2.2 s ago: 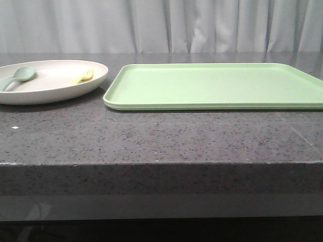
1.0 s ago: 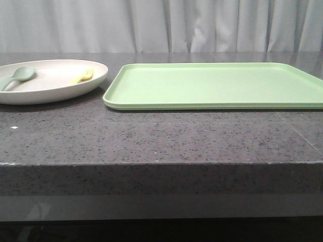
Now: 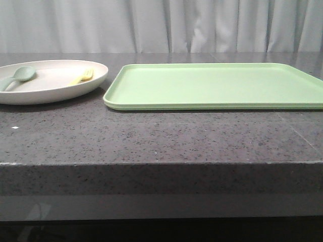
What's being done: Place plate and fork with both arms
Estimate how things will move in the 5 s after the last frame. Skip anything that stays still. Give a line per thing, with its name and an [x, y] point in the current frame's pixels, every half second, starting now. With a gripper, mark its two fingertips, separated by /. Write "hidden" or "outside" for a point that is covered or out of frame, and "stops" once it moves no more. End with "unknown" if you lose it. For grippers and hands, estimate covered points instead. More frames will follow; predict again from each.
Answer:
pale pink plate: [45, 82] [45, 82] [45, 82] [45, 82] [45, 82] [45, 82] [45, 82] [47, 78] [63, 27] [166, 23] [186, 51]
yellow fork: [81, 78] [81, 78] [81, 78] [81, 78] [81, 78] [81, 78] [81, 78] [82, 74] [104, 22] [198, 21] [215, 52]
gray-green spoon: [16, 79] [16, 79] [16, 79] [16, 79] [16, 79] [16, 79] [16, 79] [18, 74] [38, 25] [133, 20] [151, 48]
robot's left gripper: outside outside outside outside outside outside outside outside outside [100, 30]/[101, 29] [147, 74]/[148, 73]

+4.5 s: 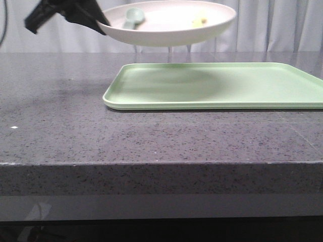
pale pink plate: [166, 23] [186, 52] [203, 76] stops
yellow fork: [199, 21] [215, 52] [229, 78] stops
gray-green spoon: [133, 20] [151, 48] [167, 72] stops
robot's left gripper: [100, 30]/[102, 29] [147, 74]/[148, 73] [146, 84]/[149, 82] [136, 60]/[149, 53] outside outside outside stops
robot's right gripper: outside outside outside outside outside outside outside outside [259, 18]/[282, 15] [239, 42]/[260, 41] [228, 60]/[248, 62]

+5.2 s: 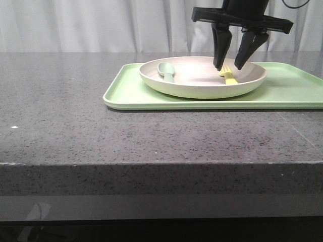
yellow fork: [229, 77] [229, 77] [225, 78] [230, 62] [292, 47] [294, 62] [295, 76] [296, 85] stops
robot's right gripper: [226, 62]/[245, 65] [223, 76]/[241, 78] [227, 77]/[236, 78] [227, 61]/[235, 62] [284, 36]/[293, 37] [295, 84]/[304, 85] [293, 71]/[313, 72] outside outside outside outside

